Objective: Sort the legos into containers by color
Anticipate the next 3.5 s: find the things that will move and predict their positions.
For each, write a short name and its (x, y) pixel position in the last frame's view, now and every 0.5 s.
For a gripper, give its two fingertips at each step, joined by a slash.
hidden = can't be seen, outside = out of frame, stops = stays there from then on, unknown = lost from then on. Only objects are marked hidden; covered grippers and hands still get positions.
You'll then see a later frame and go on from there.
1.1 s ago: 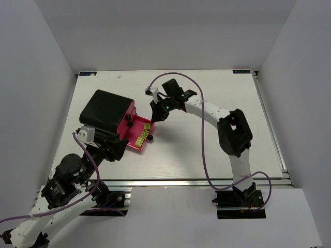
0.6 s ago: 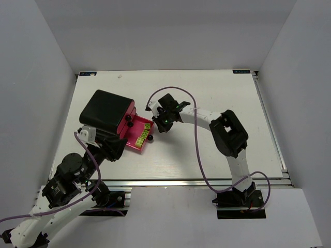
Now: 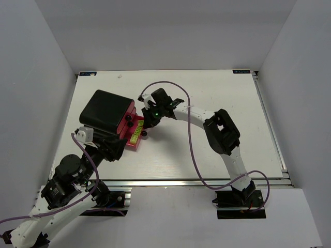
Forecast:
pink drawer with black knob: (132, 130) (126, 128) (123, 127) stops
row of lime green legos: (137, 131) (131, 129) hidden hidden hidden hidden hidden hidden
robot's left gripper: (116, 135)/(127, 138) (116, 135)/(127, 138) (116, 135)/(127, 138) (116, 135)/(126, 138) (116, 135)/(126, 138) (116, 135)/(126, 138) (117, 136)/(132, 141) (132, 137)/(146, 145)
robot's right gripper: (144, 128)/(144, 128) (136, 128)/(136, 128) (133, 125)/(133, 125) (134, 125)/(134, 125) (133, 125)/(133, 125) (136, 126)/(136, 126) (167, 113)/(176, 105) (193, 137)/(205, 126)

